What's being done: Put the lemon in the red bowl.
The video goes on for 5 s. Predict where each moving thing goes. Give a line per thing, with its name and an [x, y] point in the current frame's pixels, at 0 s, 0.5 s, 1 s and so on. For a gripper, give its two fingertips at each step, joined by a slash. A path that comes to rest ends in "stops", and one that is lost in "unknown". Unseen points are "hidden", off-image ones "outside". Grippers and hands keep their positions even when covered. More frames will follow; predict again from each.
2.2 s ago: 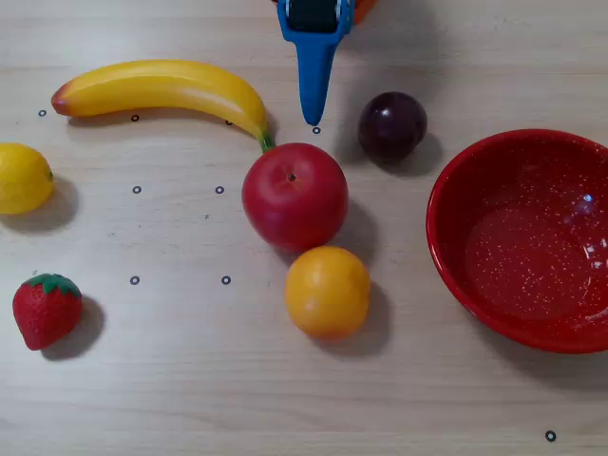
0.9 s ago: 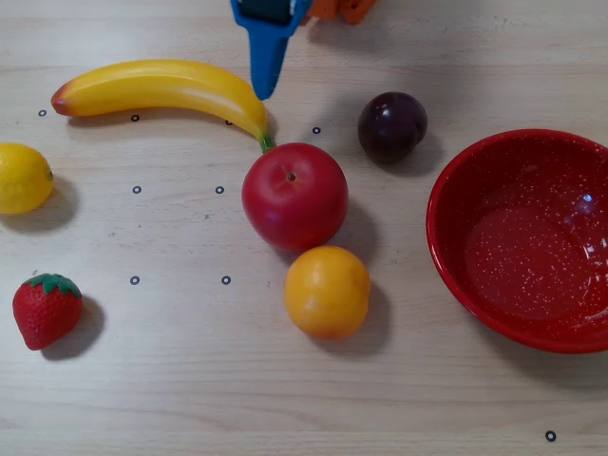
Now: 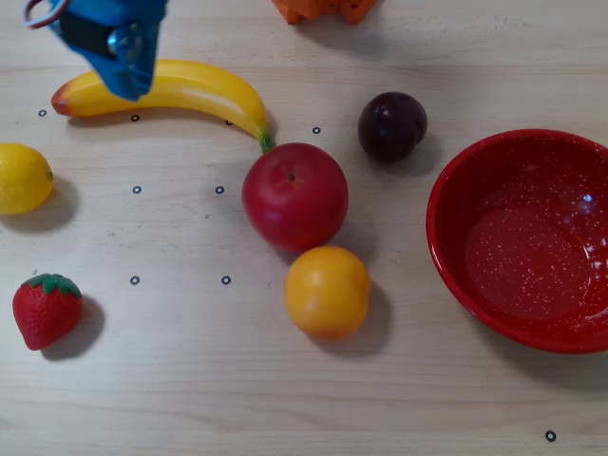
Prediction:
blue gripper: [143, 92]/[134, 99] [82, 112]/[73, 120] [47, 97]/[0, 169] [26, 96]/[0, 185] [32, 117]/[0, 206] [32, 131]/[0, 219] [33, 144]/[0, 230] [35, 155]/[0, 239] [31, 155]/[0, 236] [31, 155]/[0, 227] [30, 155]/[0, 219]

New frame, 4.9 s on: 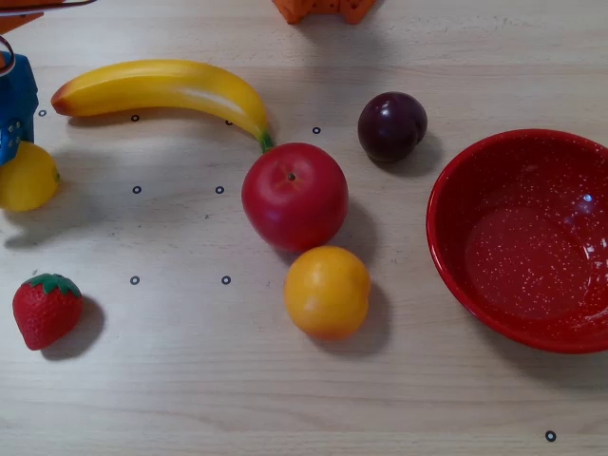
yellow lemon: [21, 176] [18, 176] [20, 178] [49, 156] [138, 123] [349, 93] [502, 98] [504, 166] [507, 234] [513, 243] [522, 216]
blue gripper: [30, 155]/[0, 219] [29, 154]/[0, 218] [28, 153]/[0, 217] [54, 135]/[24, 202] [138, 105]/[109, 178] [341, 84]/[339, 153] [496, 84]/[518, 143] [510, 128]/[543, 174] [524, 172]/[569, 206] [474, 165]/[504, 187] [383, 127]/[386, 138]

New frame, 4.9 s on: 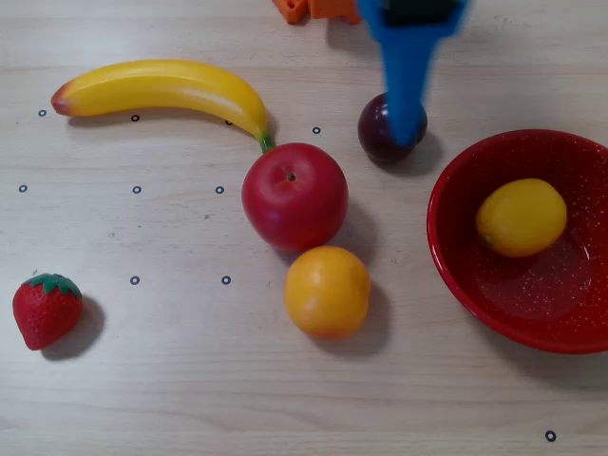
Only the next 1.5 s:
blue gripper: [400, 133]/[405, 145] [313, 103]/[313, 109] [313, 126]/[312, 136] [314, 118]/[313, 126]

